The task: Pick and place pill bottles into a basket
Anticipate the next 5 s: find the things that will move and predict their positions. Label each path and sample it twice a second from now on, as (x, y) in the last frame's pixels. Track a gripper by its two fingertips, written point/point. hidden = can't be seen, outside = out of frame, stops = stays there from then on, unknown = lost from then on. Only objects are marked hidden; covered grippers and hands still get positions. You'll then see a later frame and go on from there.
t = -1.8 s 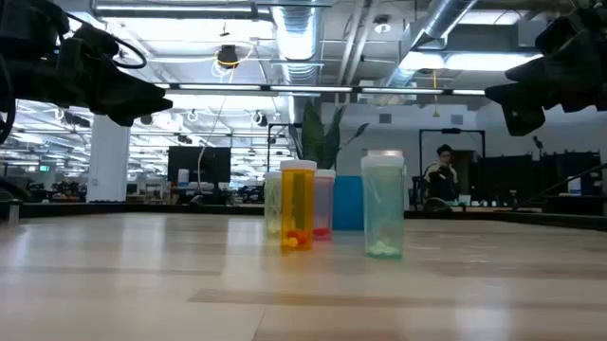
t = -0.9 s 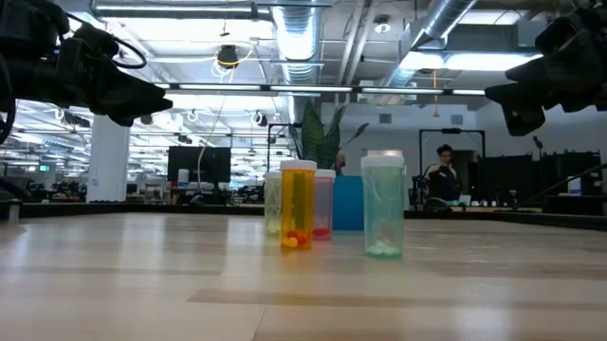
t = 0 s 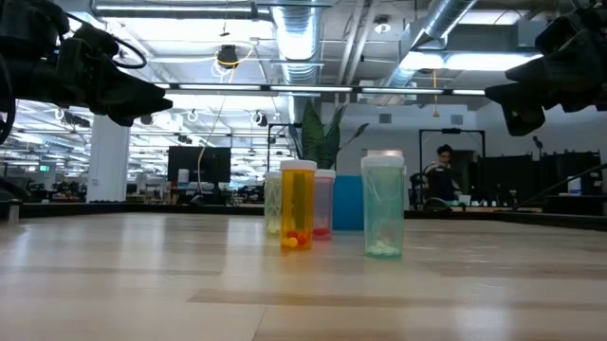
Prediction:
robot's left gripper: (172, 104)/(165, 95) (172, 104)/(165, 95) (171, 115)/(173, 92) (172, 91)/(173, 67) (192, 41)/(193, 20) (217, 92)/(210, 68) (221, 155)/(206, 139) (253, 183)/(244, 175) (269, 175)/(260, 164) (277, 177)/(269, 166) (291, 191)/(283, 181)

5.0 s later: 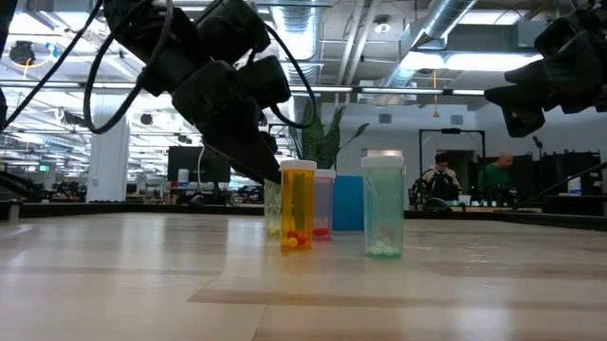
pale yellow pill bottle: (275, 205) (274, 205) (285, 190) (307, 154) (322, 137) hidden hidden hidden hidden hidden hidden
robot's left gripper: (291, 191)/(283, 181) (285, 195)/(281, 188) (296, 183)/(295, 177) (313, 149)/(312, 145) (324, 135)/(326, 133) (323, 172)/(326, 170) (326, 182)/(330, 181) (328, 186)/(332, 185) (327, 187)/(331, 186) (325, 188)/(331, 186) (326, 133)/(330, 128)

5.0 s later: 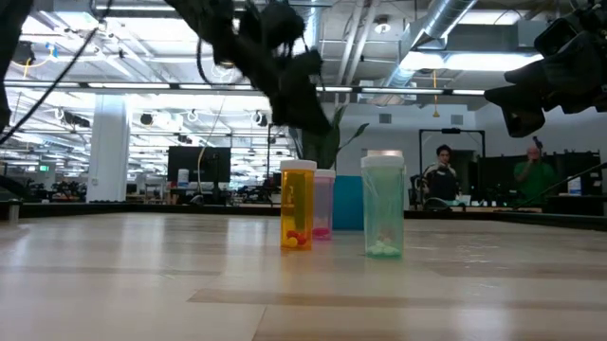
pale yellow pill bottle: hidden hidden hidden hidden hidden hidden hidden (344, 181) (368, 126) (360, 151) hidden
robot's left gripper: (326, 133)/(330, 128) (298, 109)/(292, 104) (286, 140)/(278, 134) (297, 192)/(291, 190) (316, 193)/(311, 193) (335, 184)/(332, 183) (335, 195)/(333, 194) (341, 186)/(340, 184) (382, 105)/(385, 103) (360, 156)/(364, 154) (362, 179)/(366, 178)

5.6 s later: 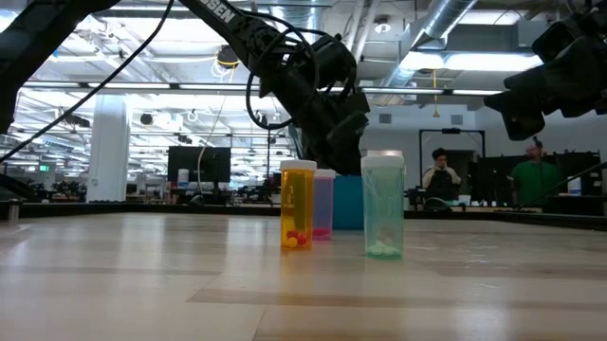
robot's left gripper: (360, 181)/(365, 181) (356, 180)/(362, 179) (355, 180)/(362, 180) (352, 183)/(359, 182) (354, 183)/(361, 181) (349, 179)/(360, 176) (329, 151)/(328, 144) (313, 142)/(300, 133) (323, 159)/(313, 150) (322, 176)/(311, 170) (333, 170)/(323, 161)

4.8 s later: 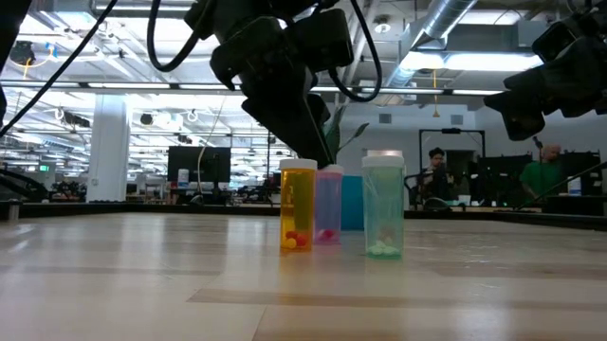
pink pill bottle: (327, 205) (327, 205) (328, 191) (328, 168) (329, 145) hidden hidden hidden hidden hidden hidden
robot's left gripper: (332, 172)/(322, 165) (336, 186)/(325, 177) (339, 201)/(333, 197) (338, 152)/(338, 148) (332, 145)/(336, 143) (328, 193)/(333, 193) (327, 195)/(332, 194) (338, 151)/(344, 149) (363, 103)/(365, 94) (355, 138)/(354, 129) (297, 135)/(283, 120)

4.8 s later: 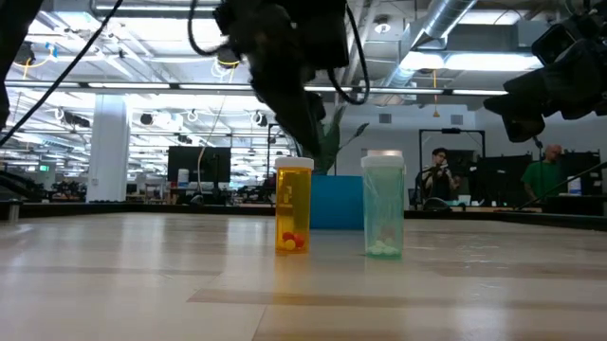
orange pill bottle: (293, 205) (293, 205) (293, 205) (295, 205) (298, 205) (301, 205) (306, 204) (322, 160) (340, 128) (325, 147) (311, 167)
robot's left gripper: (315, 150)/(308, 138) (277, 130)/(258, 114) (274, 147)/(248, 133) (278, 180)/(257, 172) (311, 161)/(293, 154) (312, 175)/(297, 170) (314, 173)/(306, 169) (324, 142)/(324, 138) (338, 117)/(342, 113) (307, 142)/(312, 141) (306, 159)/(311, 157)

